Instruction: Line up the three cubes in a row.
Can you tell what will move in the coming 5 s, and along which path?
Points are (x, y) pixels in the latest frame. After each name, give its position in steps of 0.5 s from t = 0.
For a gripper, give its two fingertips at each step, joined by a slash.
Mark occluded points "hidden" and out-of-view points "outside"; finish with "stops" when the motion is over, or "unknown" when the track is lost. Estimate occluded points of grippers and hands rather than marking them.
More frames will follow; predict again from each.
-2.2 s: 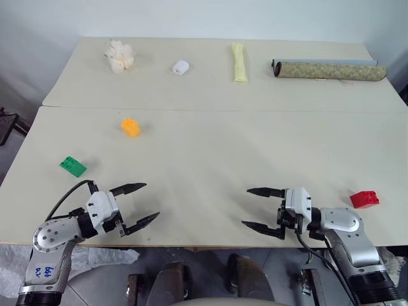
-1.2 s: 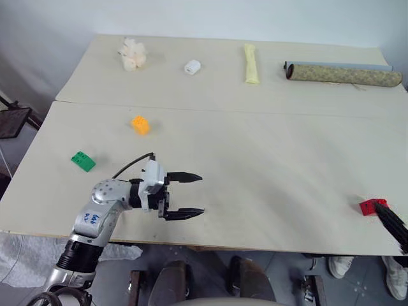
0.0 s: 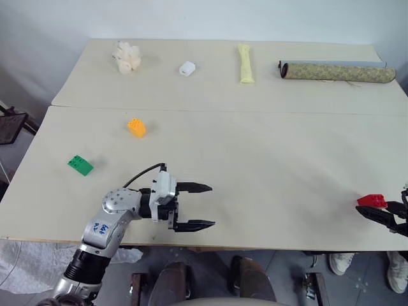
red toy block: (372, 202) (324, 190) (264, 175) (248, 170) (249, 171) (248, 171) (248, 172) (251, 173) (251, 173) (250, 172) (248, 172)
green toy block: (80, 165) (77, 166) (72, 168) (68, 170) (70, 170) (70, 170) (70, 170) (73, 169) (105, 168) (156, 167) (207, 167)
orange toy block: (136, 128) (134, 128) (130, 128) (126, 129) (128, 129) (128, 130) (128, 129) (131, 128) (131, 128) (128, 129) (126, 129)
left gripper: (212, 189)/(215, 222) (195, 185)/(202, 217) (176, 182)/(186, 211) (138, 187)/(155, 209) (86, 197)/(116, 208) (52, 204)/(85, 201) (43, 201)/(75, 187) (55, 183)/(86, 170) (93, 170)/(117, 165) (148, 164)/(161, 168) (202, 159)/(204, 171)
right gripper: (373, 202)/(355, 207) (321, 186)/(313, 194) (258, 168)/(259, 182) (256, 162)/(257, 183) (274, 162)/(272, 191) (274, 162)/(270, 192) (267, 159)/(264, 189) (261, 158)/(260, 189) (269, 160)/(266, 190) (286, 162)/(279, 191) (303, 164)/(291, 191)

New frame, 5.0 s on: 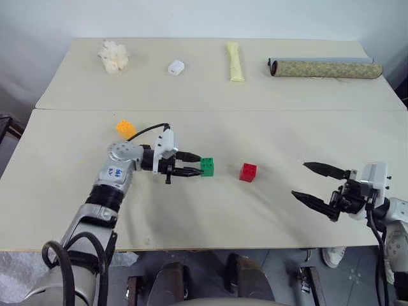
orange toy block: (126, 129) (126, 129) (125, 129) (123, 130) (130, 128) (121, 131) (139, 142) (156, 155) (164, 165) stops
left gripper: (202, 159)/(204, 171) (199, 152)/(201, 171) (193, 147)/(194, 174) (130, 168)/(146, 187) (76, 180)/(105, 187) (108, 126)/(129, 138) (133, 138)/(147, 150) (154, 150)/(163, 163) (165, 158)/(169, 177) (147, 166)/(151, 191) (113, 175)/(123, 203)
right gripper: (303, 164)/(291, 191) (294, 166)/(284, 195) (281, 165)/(273, 196) (262, 158)/(256, 191) (252, 150)/(245, 183) (255, 150)/(246, 182) (257, 154)/(247, 185) (260, 157)/(250, 188) (265, 159)/(254, 190) (272, 163)/(264, 194) (279, 165)/(275, 196)

